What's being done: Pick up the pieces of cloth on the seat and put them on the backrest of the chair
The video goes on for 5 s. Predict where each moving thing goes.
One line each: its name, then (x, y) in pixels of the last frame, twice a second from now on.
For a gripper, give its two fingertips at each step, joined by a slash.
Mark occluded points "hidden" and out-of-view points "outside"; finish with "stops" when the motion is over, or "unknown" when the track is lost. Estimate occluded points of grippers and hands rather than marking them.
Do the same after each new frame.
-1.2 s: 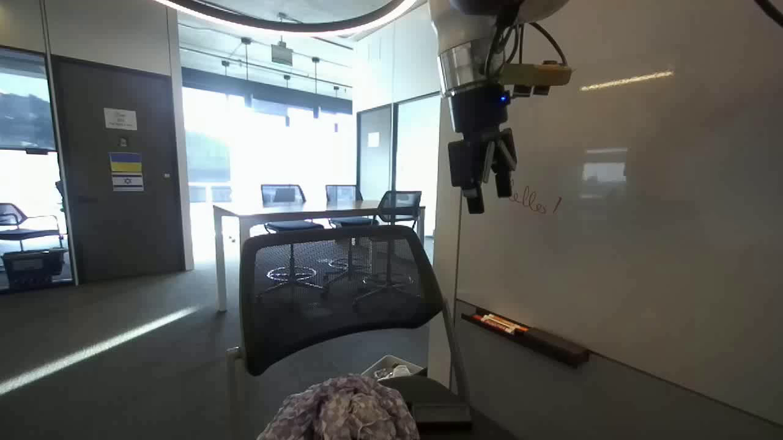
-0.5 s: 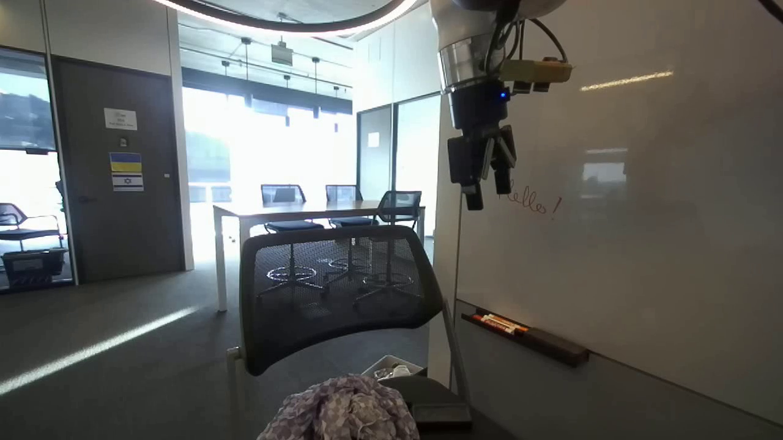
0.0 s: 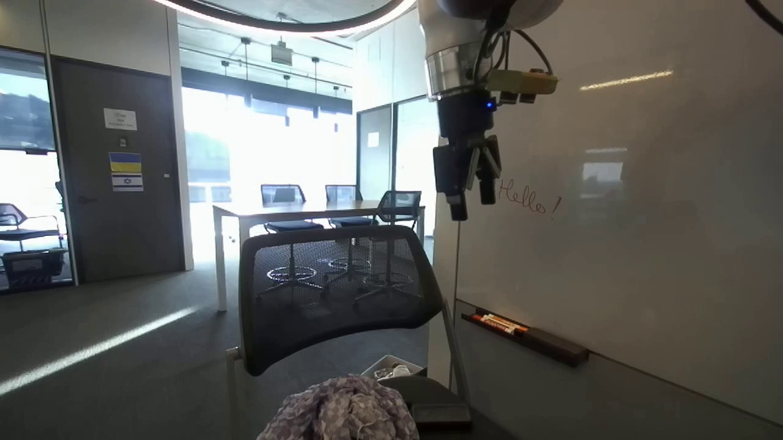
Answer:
purple patterned cloth: (340, 416) (340, 416) (340, 416) (340, 416) (340, 417) (339, 419) (346, 412) (360, 374) (378, 280) (340, 241) (320, 247)
dark navy cloth: hidden hidden hidden hidden (361, 436) (361, 435) (371, 424) (402, 358) (405, 257) (368, 211) (350, 214)
gripper: (490, 202)/(464, 218) (390, 263)/(355, 283) (360, 351)/(322, 377) (371, 401)/(337, 432) (359, 407)/(340, 424) (353, 417)/(350, 419) (379, 387)/(376, 389) (395, 285)/(393, 286) (399, 169)/(396, 170) (367, 86)/(363, 88) (329, 146)/(326, 148)

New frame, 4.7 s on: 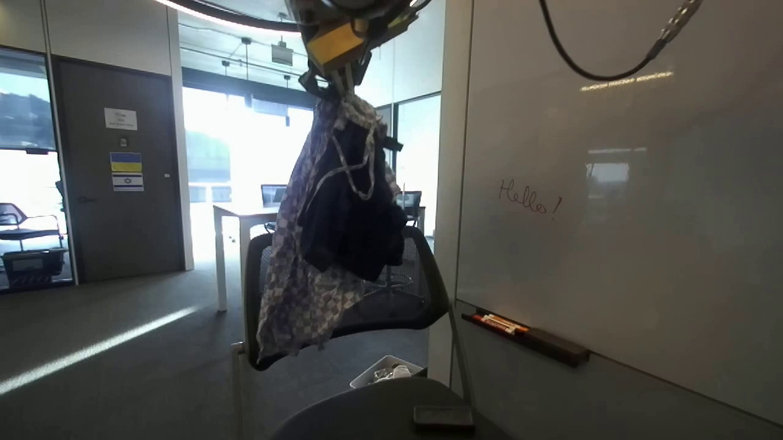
purple patterned cloth: (321, 237) (320, 252) (319, 267) (318, 281) (320, 282) (322, 281) (322, 276) (322, 270) (321, 273) (321, 280) (321, 290)
dark navy cloth: (352, 204) (348, 219) (344, 234) (340, 248) (345, 244) (348, 239) (346, 230) (343, 222) (340, 223) stops
gripper: (348, 106)/(345, 108) (329, 147)/(327, 149) (326, 165)/(324, 167) (325, 171)/(323, 173) (325, 178)/(324, 180) (321, 180)/(319, 182) (313, 188)/(311, 190) (315, 156)/(314, 158) (307, 153)/(306, 155) (304, 149)/(294, 168) (307, 148)/(289, 176)

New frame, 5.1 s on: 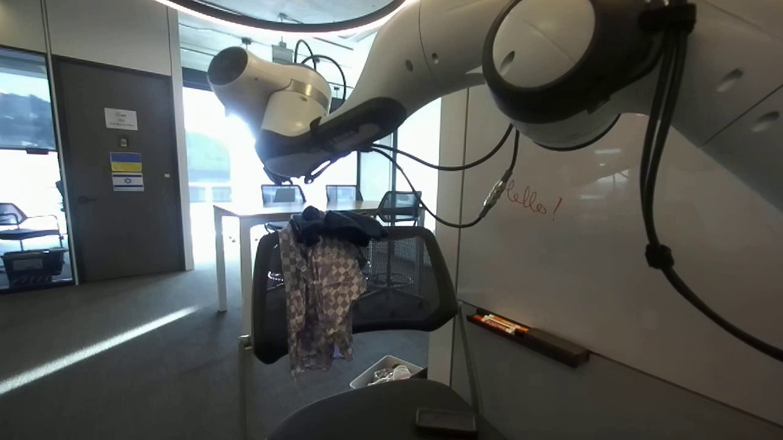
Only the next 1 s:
gripper: (312, 151)/(292, 178) (341, 142)/(314, 166) (375, 150)/(340, 165)

